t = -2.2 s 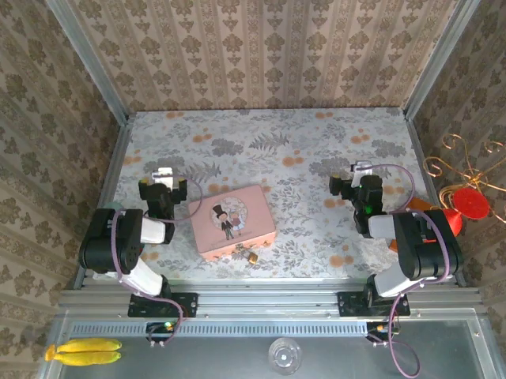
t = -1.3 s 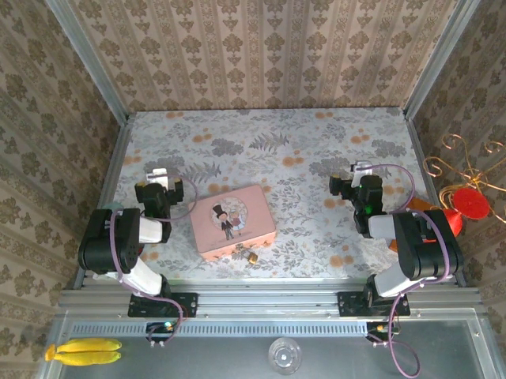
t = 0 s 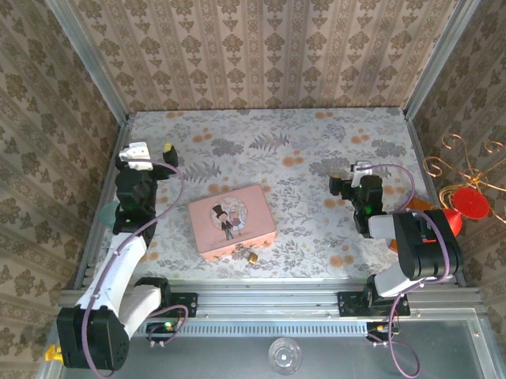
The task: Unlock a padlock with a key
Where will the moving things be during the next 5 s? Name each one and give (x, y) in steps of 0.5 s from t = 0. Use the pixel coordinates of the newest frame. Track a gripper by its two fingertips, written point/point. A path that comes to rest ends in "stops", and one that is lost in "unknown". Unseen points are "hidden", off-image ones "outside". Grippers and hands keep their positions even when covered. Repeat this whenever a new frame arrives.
small silver key: (331, 245) (331, 245) (331, 245) (331, 245) (331, 245) hidden hidden hidden hidden hidden (311, 238)
robot's left gripper: (132, 147)/(164, 142) (142, 179)/(167, 169) (188, 181)/(213, 182) (202, 190)/(228, 200) (199, 190)/(226, 199) (198, 191)/(226, 199) (198, 191)/(225, 199) (198, 191)/(225, 199) (198, 191)/(225, 199) (202, 193)/(229, 201) (238, 200)/(259, 217)
robot's right gripper: (338, 174)/(365, 173) (332, 175)/(360, 171) (289, 162)/(316, 147) (279, 183)/(304, 175) (299, 211)/(328, 212) (326, 234)/(342, 240) (327, 238)/(337, 242) (329, 242)/(337, 245) (330, 240)/(334, 242) (323, 238)/(324, 239) (307, 209)/(307, 210)

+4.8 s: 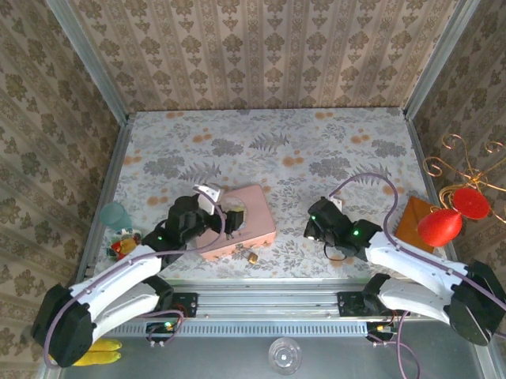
small silver key: (311, 238) hidden (282, 197) (272, 198) (270, 198) (268, 198) (266, 198) (266, 200) (265, 204) stops
robot's left gripper: (217, 195)/(241, 206) (258, 197)/(275, 222) (265, 194)/(275, 212) (268, 195)/(273, 205) (269, 198)/(271, 201) (268, 196)/(271, 202) (265, 194)/(265, 194) (264, 198)/(264, 199) (263, 202)/(263, 202) stops
robot's right gripper: (312, 223)/(312, 223) (298, 196)/(299, 196) (282, 194)/(283, 194) (273, 195)/(273, 195) (269, 193)/(269, 193) (268, 193)/(269, 193) (267, 194)/(268, 194) (270, 193)/(277, 196) (268, 200)/(273, 205) (266, 202)/(270, 205) (267, 203)/(268, 204)

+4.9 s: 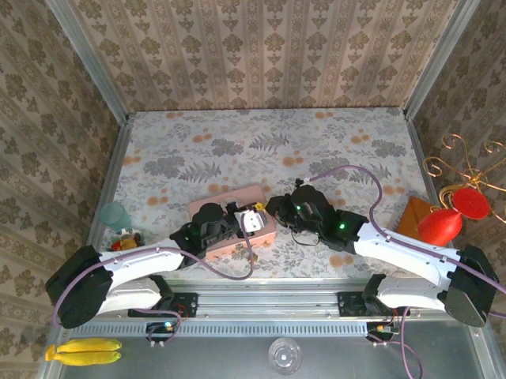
small silver key: (265, 207) (269, 203) (269, 191) (261, 182) (262, 184) (265, 184) (266, 184) (266, 184) (266, 185) (266, 187) (258, 188)
robot's left gripper: (264, 205)/(264, 206) (260, 198)/(265, 207) (231, 172)/(246, 183) (247, 175)/(254, 179) (259, 177)/(262, 177) (260, 176)/(261, 176) (262, 177)/(263, 178) (264, 179)/(265, 180) (265, 180)/(265, 180) (256, 177)/(257, 178) (251, 180)/(251, 181)
robot's right gripper: (266, 202)/(269, 204) (270, 202)/(270, 202) (274, 190)/(275, 190) (267, 180)/(268, 180) (267, 183)/(267, 183) (271, 183)/(271, 183) (273, 183)/(273, 183) (273, 182)/(273, 182) (273, 182)/(275, 183) (274, 185)/(282, 187) (261, 189)/(269, 188)

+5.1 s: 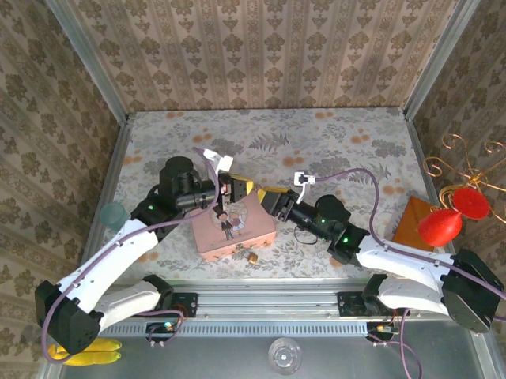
pink tin box: (232, 223) (232, 223) (232, 223) (232, 223) (232, 223) (232, 223) (232, 223) (232, 221) (232, 204) (236, 184) (238, 176)
small brass padlock: (251, 256) (251, 256) (251, 256) (251, 256) (251, 256) (251, 256) (251, 256) (250, 255) (242, 240) (243, 220) (244, 212)
small silver key: (256, 188) (256, 186) (256, 186) (257, 186) (261, 187) (268, 189) (273, 193) (276, 196) (273, 201) (273, 206) (272, 208)
robot's left gripper: (252, 181)/(252, 181) (254, 184)/(254, 184) (255, 183)/(256, 184) (256, 182)/(256, 182) (241, 182)/(251, 188) (205, 223)/(227, 228) (193, 246)/(220, 251) (197, 247)/(224, 251) (198, 232)/(222, 232) (208, 209)/(230, 208) (204, 201)/(228, 200)
robot's right gripper: (260, 189)/(266, 188) (259, 188)/(262, 187) (258, 190)/(259, 189) (259, 189)/(259, 188) (263, 188)/(264, 188) (272, 191)/(273, 191) (277, 192)/(277, 192) (280, 193)/(281, 193) (276, 200)/(277, 200) (276, 204)/(276, 204) (276, 208)/(277, 208)

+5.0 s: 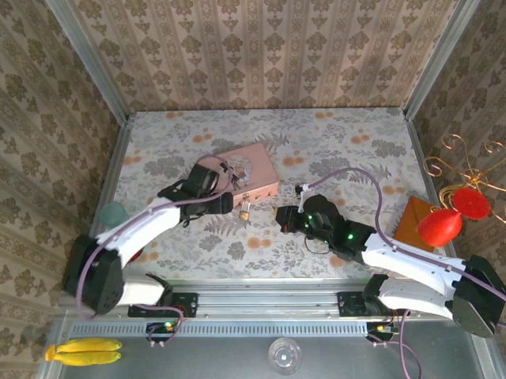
pink tin box: (238, 176) (238, 176) (238, 176) (238, 176) (238, 176) (238, 175) (231, 169) (223, 162) (215, 154) stops
small brass padlock: (244, 212) (244, 212) (244, 212) hidden hidden hidden hidden hidden (230, 182) stops
small silver key: (272, 208) (270, 208) (274, 209) (274, 209) (274, 210) (274, 210) (270, 210) (265, 210) (259, 210) (253, 206) (246, 201)
robot's left gripper: (204, 201)/(228, 200) (231, 214)/(252, 218) (235, 211)/(250, 214) (243, 210)/(253, 212) (245, 207)/(254, 208) (250, 210)/(253, 210) (245, 207)/(247, 207) (235, 196)/(237, 195) (232, 183)/(234, 182) stops
robot's right gripper: (276, 208)/(277, 208) (273, 209)/(273, 209) (278, 209)/(278, 210) (278, 210)/(279, 210) (278, 211)/(279, 211) (279, 212)/(279, 212) (278, 213)/(279, 213) (273, 211)/(274, 211) (265, 214)/(265, 214) (254, 216)/(254, 217) (244, 208)/(244, 208)

